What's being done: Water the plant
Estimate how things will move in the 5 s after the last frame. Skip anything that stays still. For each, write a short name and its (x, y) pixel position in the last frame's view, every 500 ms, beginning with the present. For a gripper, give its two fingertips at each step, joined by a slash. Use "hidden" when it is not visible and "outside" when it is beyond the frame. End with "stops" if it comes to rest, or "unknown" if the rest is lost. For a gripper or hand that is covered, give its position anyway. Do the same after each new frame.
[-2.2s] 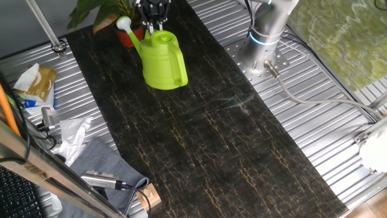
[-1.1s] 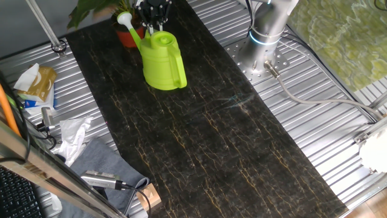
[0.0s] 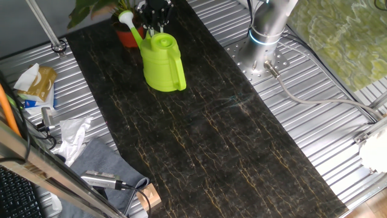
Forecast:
green watering can: (160, 60) (160, 60) (160, 61) (161, 63) (161, 66) (162, 69) (163, 72) (164, 75) (166, 78) (167, 80) (170, 82)
gripper: (158, 37)/(153, 38) (158, 37)/(153, 39) (158, 37)/(153, 39) (159, 41)/(154, 42) (160, 43)/(155, 45) (161, 45)/(156, 46) (162, 49)/(157, 50) (164, 52)/(159, 53) (167, 55)/(162, 56) (169, 58)/(164, 59) (171, 61)/(166, 62)

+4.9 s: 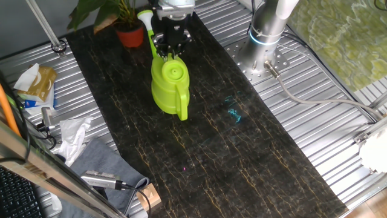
green watering can: (169, 82) (171, 84) (172, 86) (171, 91) (169, 95) (168, 96) (168, 98) (168, 100) stops
gripper: (171, 61)/(166, 62) (173, 63)/(168, 64) (174, 66)/(169, 67) (173, 71)/(168, 72) (171, 75)/(166, 76) (171, 76)/(166, 78) (170, 79)/(165, 80) (170, 80)/(165, 81) (170, 81)/(165, 82) (171, 83)/(166, 85) (171, 85)/(166, 86)

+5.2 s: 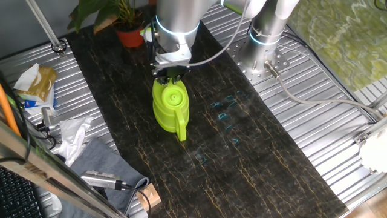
green watering can: (169, 103) (169, 104) (168, 105) (168, 107) (168, 109) (167, 110) (166, 111) (165, 111) (164, 112) (159, 112) (158, 112)
gripper: (171, 85)/(166, 86) (171, 87)/(166, 88) (171, 87)/(166, 89) (171, 90)/(166, 92) (170, 94)/(165, 96) (170, 94)/(165, 96) (170, 95)/(165, 97) (169, 95)/(164, 97) (165, 95)/(161, 97) (160, 95)/(155, 97) (159, 95)/(154, 97)

